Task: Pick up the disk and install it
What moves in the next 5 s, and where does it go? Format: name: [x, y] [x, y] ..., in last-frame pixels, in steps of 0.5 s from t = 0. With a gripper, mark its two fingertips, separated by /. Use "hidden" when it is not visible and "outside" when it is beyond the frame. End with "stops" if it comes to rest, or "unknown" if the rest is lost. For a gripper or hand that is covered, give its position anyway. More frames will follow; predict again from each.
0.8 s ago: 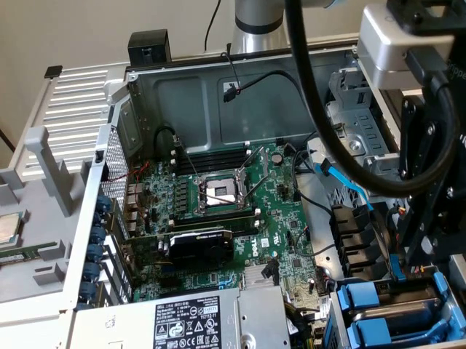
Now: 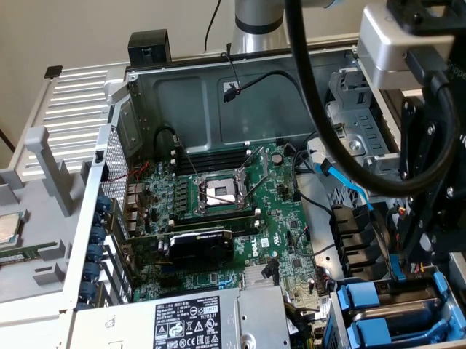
black robot gripper: [409, 261]/[419, 260] [410, 261]/[419, 261] [410, 260]/[419, 262] [410, 260]/[418, 262] [411, 259]/[418, 262] [412, 258]/[418, 262] [413, 258]/[417, 262] [415, 257]/[418, 262] [416, 257]/[418, 262] [417, 255]/[418, 260] [416, 250]/[417, 256]

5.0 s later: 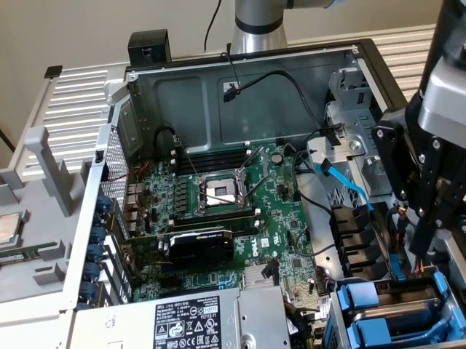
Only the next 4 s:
multicolored SATA power cable: [418, 257] [417, 252] [417, 250] [417, 249] [418, 249] [418, 248] stops
black robot gripper: [416, 250]/[417, 256] [412, 241]/[413, 246] [411, 237]/[411, 243] [412, 236]/[412, 242] [414, 235]/[413, 241] [414, 233]/[413, 239] [415, 230]/[414, 236] [415, 228]/[414, 234] [416, 226]/[415, 232]

